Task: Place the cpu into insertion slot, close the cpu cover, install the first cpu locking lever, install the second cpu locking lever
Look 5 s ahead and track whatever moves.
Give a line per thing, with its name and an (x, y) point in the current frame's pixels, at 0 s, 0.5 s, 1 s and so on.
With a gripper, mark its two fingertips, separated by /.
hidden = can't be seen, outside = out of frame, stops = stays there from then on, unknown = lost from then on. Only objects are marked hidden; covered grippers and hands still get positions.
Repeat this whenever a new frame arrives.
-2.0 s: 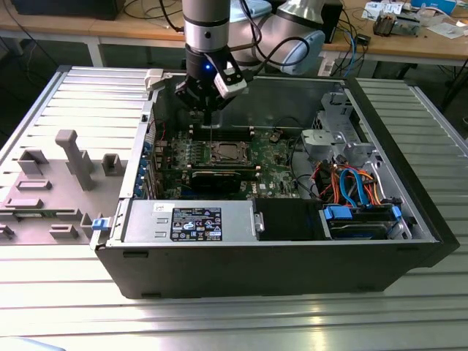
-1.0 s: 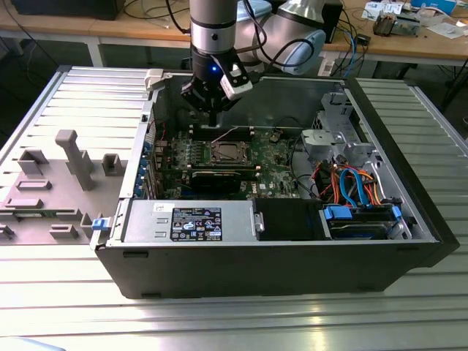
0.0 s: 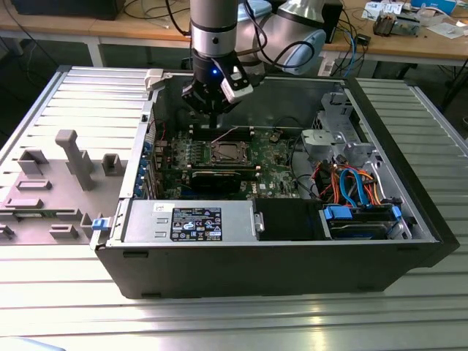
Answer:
gripper: (213, 126)/(213, 126) (214, 127)/(214, 127) (216, 127)/(216, 127) (220, 127)/(220, 127) (222, 129)/(222, 129) (223, 131)/(223, 131) (223, 131)/(223, 131) (224, 131)/(224, 131) (225, 131)/(225, 131) stops

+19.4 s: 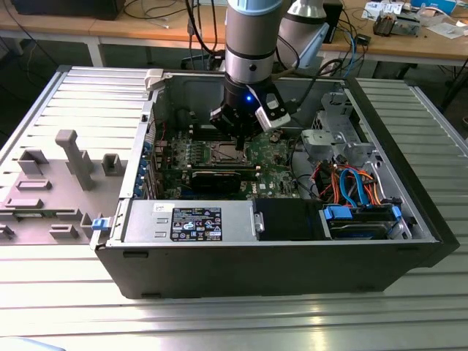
gripper: (240, 148)/(239, 148) (240, 148)/(239, 148) (240, 148)/(239, 148) (238, 150)/(238, 150) (235, 152)/(234, 152) (235, 153)/(234, 153) (231, 153)/(231, 153) (229, 156)/(228, 156) (223, 156)/(223, 156) (219, 158)/(218, 158) (217, 159)/(217, 159)

